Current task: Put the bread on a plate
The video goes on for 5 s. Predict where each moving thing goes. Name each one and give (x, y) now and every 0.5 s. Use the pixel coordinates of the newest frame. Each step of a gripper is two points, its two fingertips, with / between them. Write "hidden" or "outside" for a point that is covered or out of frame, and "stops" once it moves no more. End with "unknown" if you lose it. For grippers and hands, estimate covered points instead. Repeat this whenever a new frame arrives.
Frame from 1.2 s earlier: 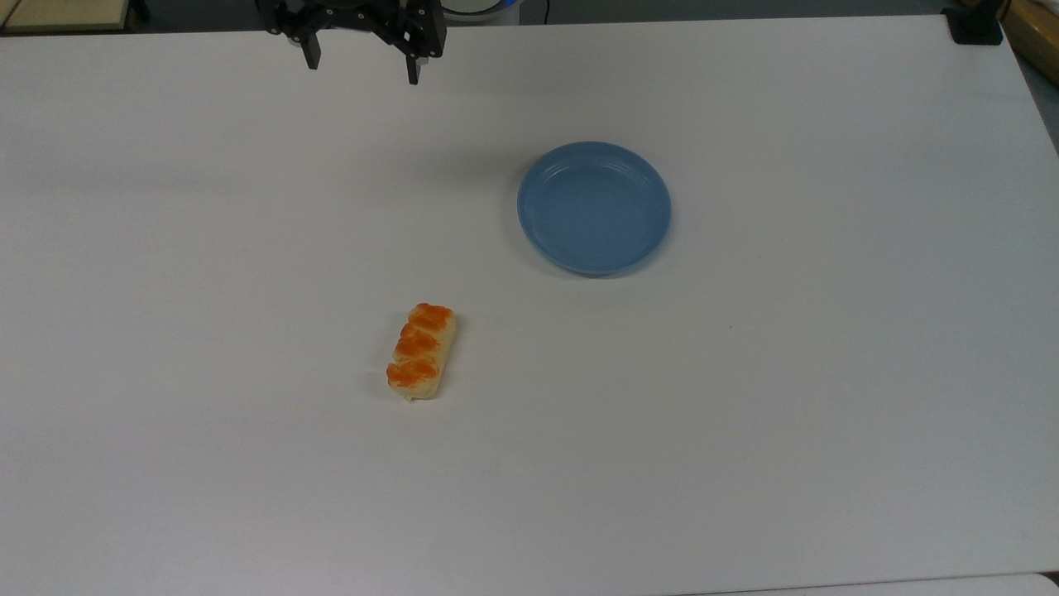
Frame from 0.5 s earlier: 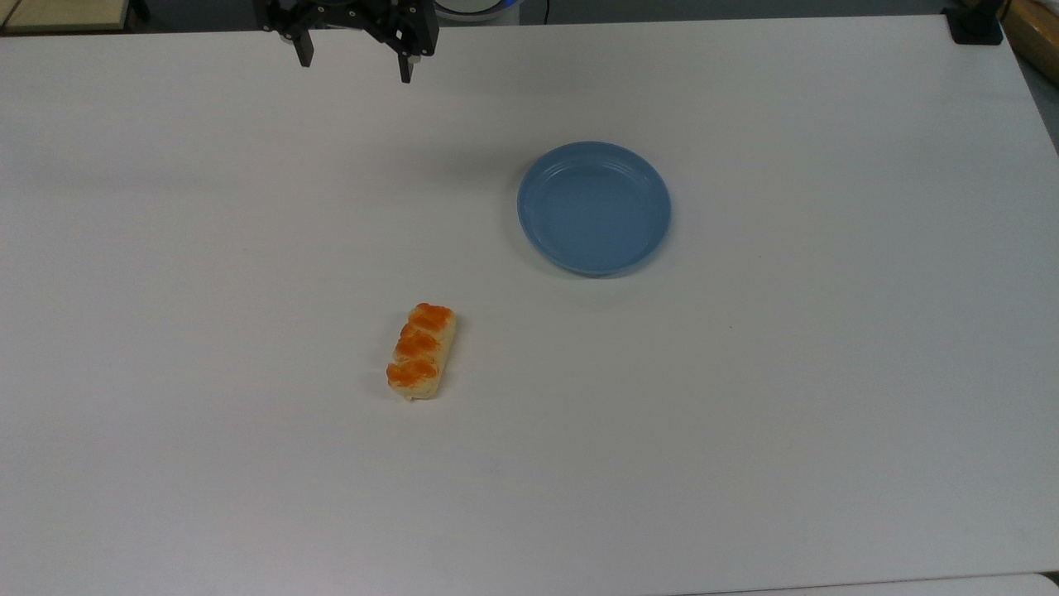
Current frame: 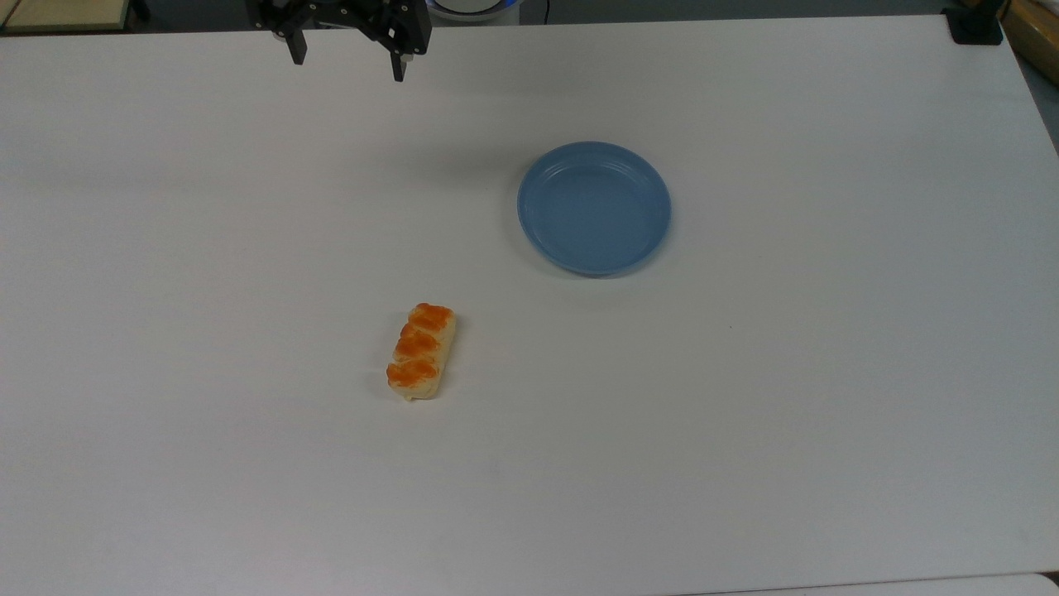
golden bread loaf: (422, 351) (422, 351) (422, 351) (422, 351) (422, 351) (422, 351) (422, 352) (421, 353) (409, 318) (440, 251) (517, 207)
gripper: (305, 58)/(395, 73) (304, 65)/(395, 80) (310, 163)/(396, 179) (351, 247)/(429, 269) (377, 304)/(451, 325) (386, 333)/(456, 353) (403, 345)/(447, 357) (416, 351)/(434, 356) (401, 325)/(420, 330) (403, 255)/(425, 259) (525, 197)/(547, 198)

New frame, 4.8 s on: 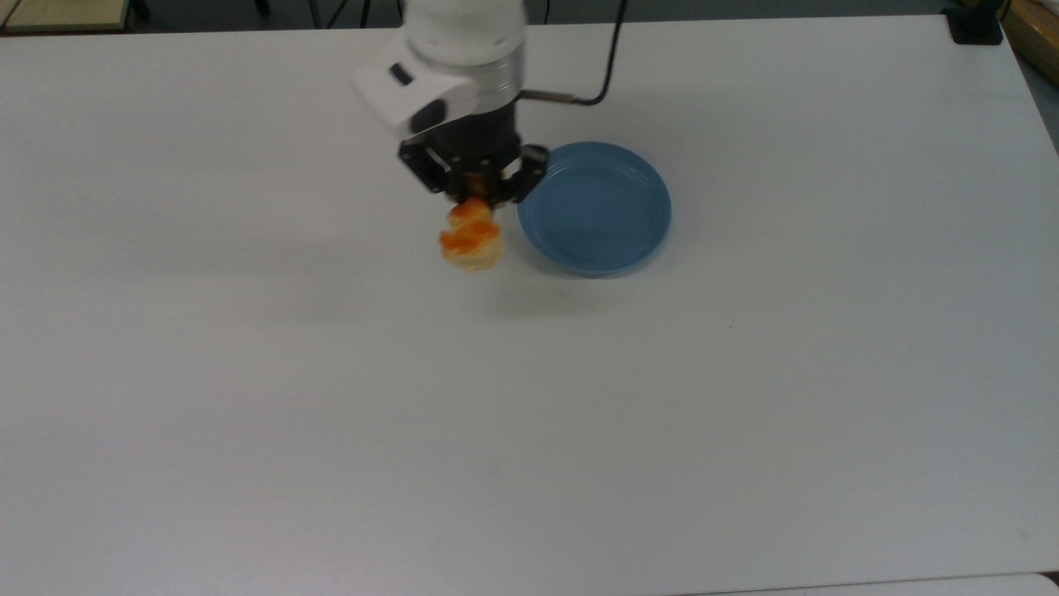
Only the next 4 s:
golden bread loaf: (478, 217) (559, 197) (609, 178) (617, 171) (611, 178) (589, 189) (577, 195) stops
gripper: (465, 214)/(488, 216) (565, 191)/(587, 191) (597, 172)/(618, 171) (606, 151)/(626, 149) (598, 178)/(619, 178) (572, 187)/(633, 188) (562, 186)/(631, 188) (499, 128)/(580, 136) (414, 90)/(500, 98)

